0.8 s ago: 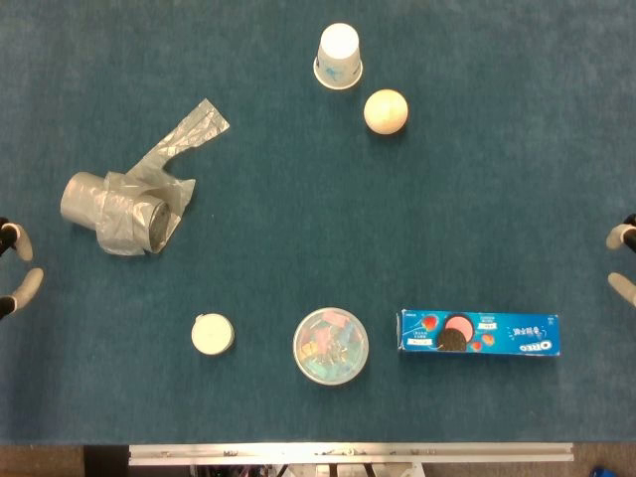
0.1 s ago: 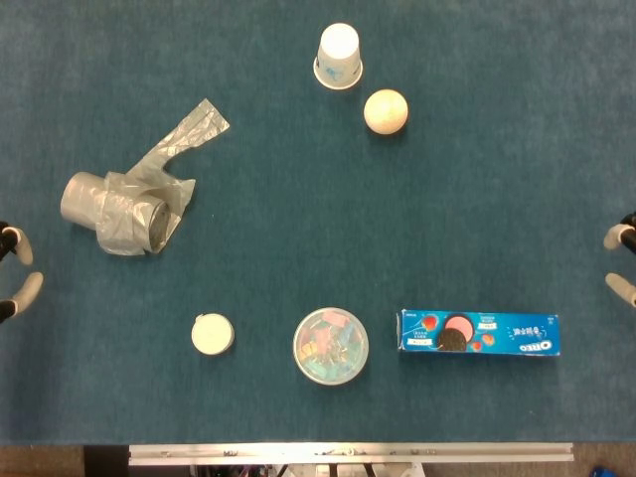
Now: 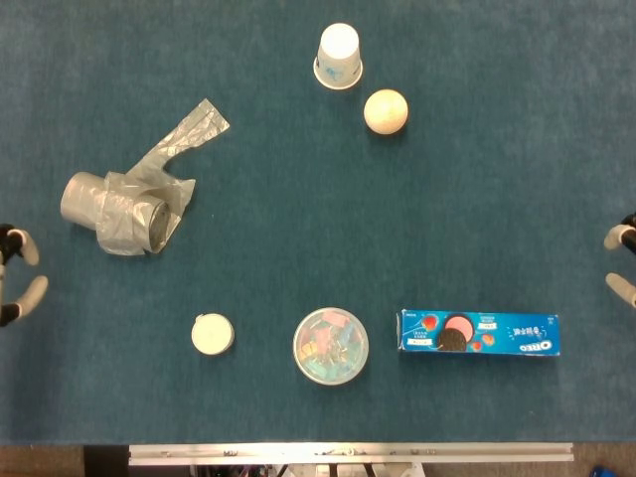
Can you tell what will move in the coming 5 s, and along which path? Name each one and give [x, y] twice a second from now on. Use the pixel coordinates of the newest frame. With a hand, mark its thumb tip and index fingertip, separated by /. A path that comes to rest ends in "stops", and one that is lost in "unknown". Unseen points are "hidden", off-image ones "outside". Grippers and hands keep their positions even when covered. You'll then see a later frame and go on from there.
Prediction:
left robot hand: [44, 278]/[34, 262] [75, 306]/[84, 238] [126, 306]/[115, 226] [152, 281]/[144, 206] [168, 270]/[162, 198] [165, 279]/[161, 206] [161, 282]/[159, 209] [169, 272]/[163, 201] [157, 271]/[149, 205] [158, 272]/[153, 210] [121, 278]/[125, 225]

